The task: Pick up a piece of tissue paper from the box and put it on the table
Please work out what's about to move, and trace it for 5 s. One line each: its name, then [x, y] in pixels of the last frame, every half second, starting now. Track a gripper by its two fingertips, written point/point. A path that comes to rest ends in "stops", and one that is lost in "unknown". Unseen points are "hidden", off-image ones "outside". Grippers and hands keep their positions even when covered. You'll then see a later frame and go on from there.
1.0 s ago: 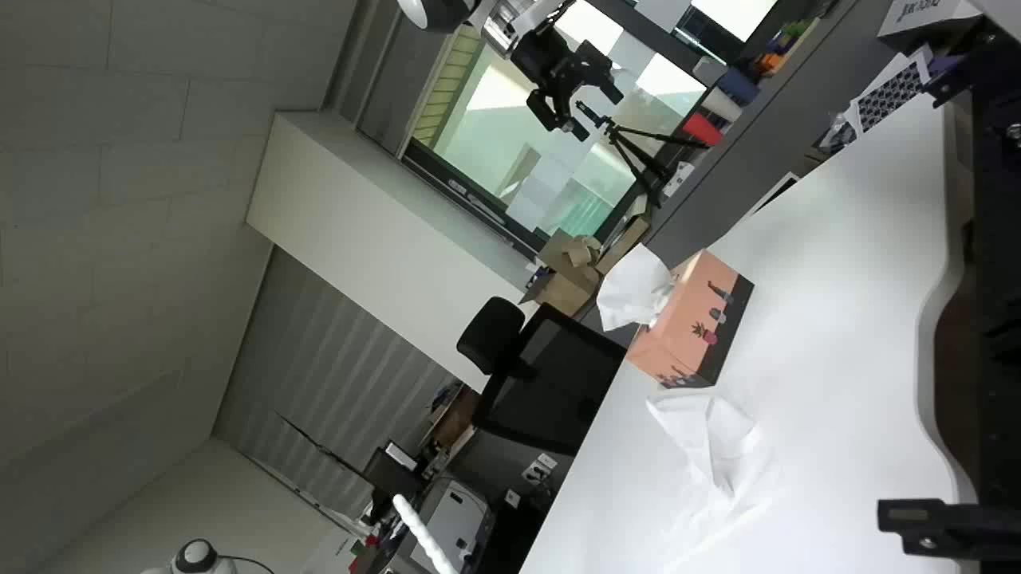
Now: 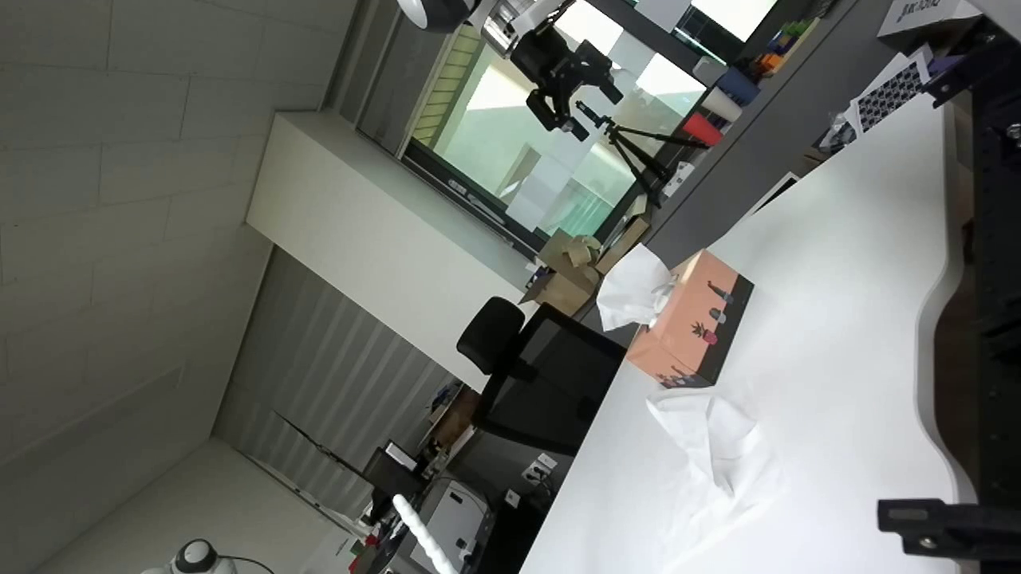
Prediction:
black robot gripper: [584, 137]/[619, 99] [595, 166]/[621, 139] [606, 195]/[622, 179] [616, 222]/[624, 218] [619, 226]/[625, 227] [619, 226]/[625, 228] [618, 232]/[626, 231] [613, 255]/[628, 243] [607, 272]/[634, 259] [614, 294]/[643, 280] [622, 298]/[640, 289]

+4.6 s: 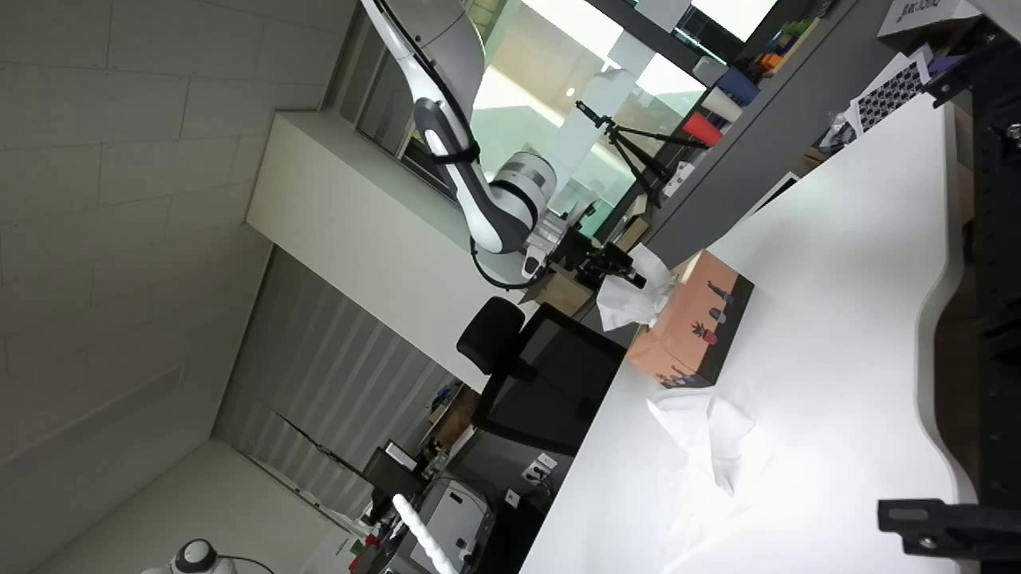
white tissue sheet: [635, 289] [635, 290] [634, 289] [629, 290] [610, 307] [630, 333] [664, 363] [698, 393] [727, 412] [734, 432] [735, 442]
black robot gripper: [616, 298]/[644, 284] [624, 298]/[639, 291] [622, 297]/[629, 293] [600, 294]/[606, 291] [553, 300]/[560, 295] [567, 310]/[573, 305] [602, 322]/[608, 316] [637, 334]/[644, 328] [679, 360]/[685, 353] [707, 393]/[713, 387] [719, 405]/[734, 399]

